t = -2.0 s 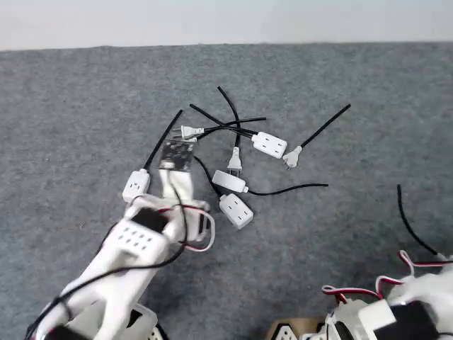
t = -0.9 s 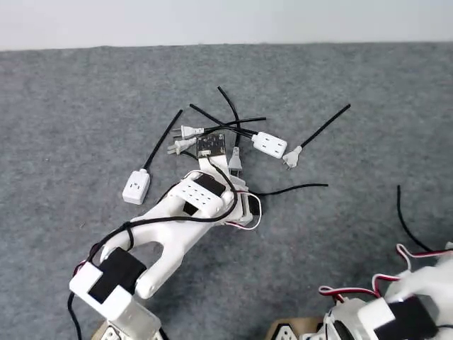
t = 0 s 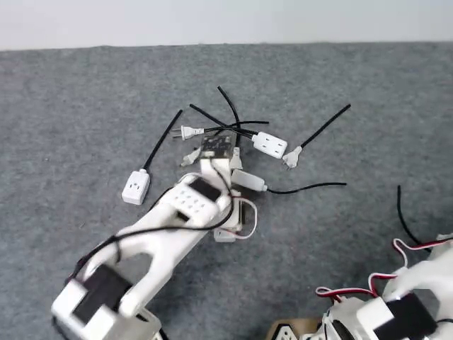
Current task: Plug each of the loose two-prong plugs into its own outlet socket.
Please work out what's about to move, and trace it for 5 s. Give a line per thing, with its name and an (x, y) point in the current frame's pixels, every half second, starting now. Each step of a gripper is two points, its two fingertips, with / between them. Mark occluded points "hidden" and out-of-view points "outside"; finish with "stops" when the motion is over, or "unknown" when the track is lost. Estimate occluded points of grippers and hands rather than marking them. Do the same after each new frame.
white outlet socket with black cord: (222, 211) (214, 228) stops
white two-prong plug with black cord: (308, 142) (308, 142) (308, 142) (308, 142) (308, 142) (308, 142) (308, 145) (306, 148) (305, 147) (305, 147) (297, 145)
left gripper: (214, 219)/(236, 219) (204, 240)/(229, 240) (202, 244)/(246, 252) (178, 234)/(228, 230) (141, 222)/(189, 215) (136, 218)/(183, 211) (136, 218)/(183, 211) (136, 218)/(183, 211) (137, 219)/(183, 212) (137, 219)/(183, 212) (138, 220)/(182, 221)
right gripper: (435, 268)/(447, 256) (425, 258)/(440, 248) (409, 241)/(427, 239) (365, 196)/(386, 203) (323, 156)/(343, 166) (298, 144)/(317, 155) (289, 148)/(307, 158) (292, 153)/(306, 160) (293, 154)/(304, 159) (293, 154)/(304, 159) (286, 153)/(297, 157)

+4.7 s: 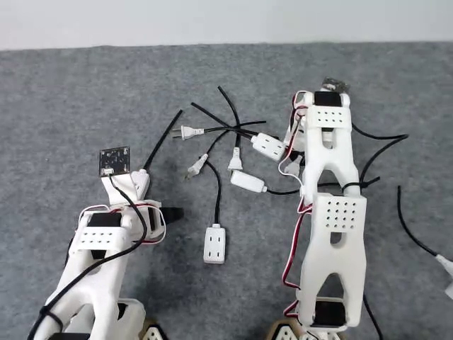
white two-prong plug with black cord: (305, 147) (292, 144) (270, 148) (215, 176) (195, 194) (196, 197) (203, 199) (211, 201) (219, 202) (219, 206) (219, 208)
left gripper: (137, 219)/(183, 212) (138, 220)/(181, 226) (137, 222)/(172, 237) (133, 225)/(143, 235) (134, 234)/(143, 243) (133, 257)/(142, 266) (132, 259)/(141, 268) (131, 256)/(141, 264) (130, 252)/(140, 259) stops
right gripper: (293, 154)/(304, 159) (281, 153)/(292, 156) (261, 162)/(273, 163) (219, 209)/(231, 204) (202, 223)/(213, 217) (199, 226)/(210, 220) (203, 226)/(214, 220) (208, 226)/(219, 220) (213, 226)/(223, 220) (211, 229)/(222, 224) (210, 232)/(221, 226)

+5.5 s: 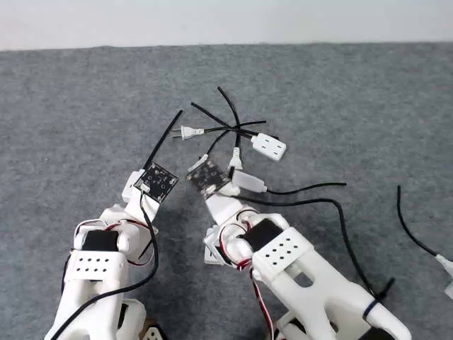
white outlet socket with black cord: (214, 229) (214, 229) (214, 229) hidden hidden hidden hidden hidden (437, 214) stops
white outlet socket with black cord: (268, 184) (268, 184) (268, 184) (275, 181) (280, 178) (280, 179) (280, 179) (280, 179) (280, 179) (278, 183) (266, 202)
white two-prong plug with black cord: (222, 216) (222, 216) (221, 221) hidden hidden hidden hidden (410, 199) (396, 194) stops
left gripper: (130, 251)/(140, 259) (127, 248)/(137, 254) (108, 236)/(118, 237) (111, 235)/(121, 237) (114, 235)/(125, 237) (119, 237)/(131, 240) (127, 233)/(148, 232) (164, 214)/(212, 205) (238, 192)/(284, 182) (250, 184)/(287, 172) (246, 193)/(275, 188)
right gripper: (211, 237)/(222, 233) (211, 237)/(222, 233) (210, 241)/(221, 237) (255, 218)/(267, 216) (317, 209)/(330, 210) (423, 253)/(433, 258) (431, 271)/(440, 273) (405, 227)/(416, 225) (355, 242)/(368, 248) (353, 245)/(367, 251) (350, 249)/(362, 254)

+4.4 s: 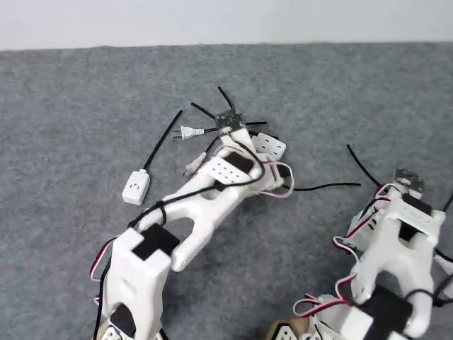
white outlet socket with black cord: (280, 179) (268, 198) (256, 218) (249, 226) (246, 227) (242, 227) (234, 223) (234, 225) (234, 225) (231, 225) (222, 227)
left gripper: (251, 182)/(290, 169) (247, 191)/(277, 185) (242, 201)/(265, 200) (238, 205)/(258, 208) (234, 206)/(254, 212) (230, 208)/(251, 216) (221, 200)/(243, 205) (219, 196)/(244, 194) (213, 207)/(263, 197) (213, 209)/(255, 203) (211, 210)/(234, 210)
right gripper: (354, 244)/(367, 250) (351, 248)/(363, 253) (347, 252)/(359, 257) stops

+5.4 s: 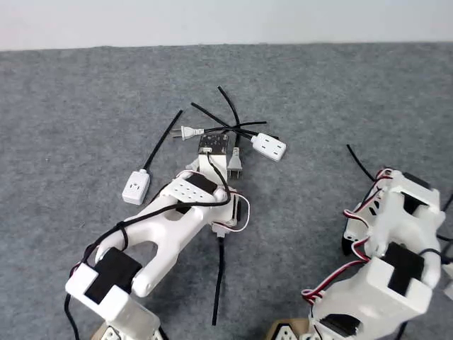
white two-prong plug with black cord: (234, 139) (234, 139) (234, 139) (233, 139) (233, 139) (232, 139) (232, 135) (231, 131) (227, 127) (213, 140) (183, 178)
left gripper: (211, 212)/(235, 213) (196, 217)/(237, 216) (153, 223)/(199, 210) (122, 226)/(160, 201) (123, 226)/(159, 200) (123, 225)/(159, 198) (124, 223)/(157, 199) (125, 222)/(154, 200) (125, 231)/(140, 231) (134, 226)/(145, 235) (138, 235)/(148, 244)
right gripper: (345, 254)/(357, 258) (334, 241)/(347, 245) (292, 197)/(309, 199) (245, 158)/(266, 158) (235, 157)/(255, 156) (226, 155)/(244, 154) (225, 151)/(240, 150) (226, 145)/(238, 144) (222, 144)/(233, 144) (215, 170)/(227, 166) (192, 211)/(203, 205)

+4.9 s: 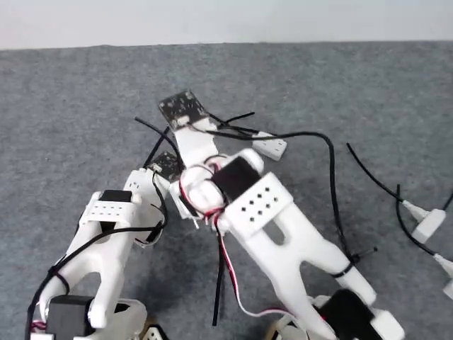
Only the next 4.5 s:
white two-prong plug with black cord: (180, 178) (196, 176) (205, 176) (218, 173) (215, 177) (214, 176) (214, 173) (214, 176) stops
left gripper: (139, 231)/(149, 239) (137, 251)/(146, 260) stops
right gripper: (190, 210)/(201, 205) (200, 212)/(211, 205) (207, 210)/(218, 203) (217, 202)/(227, 196) (216, 205)/(226, 199) (216, 204)/(226, 198) (216, 203)/(226, 196) (216, 205)/(226, 199) stops

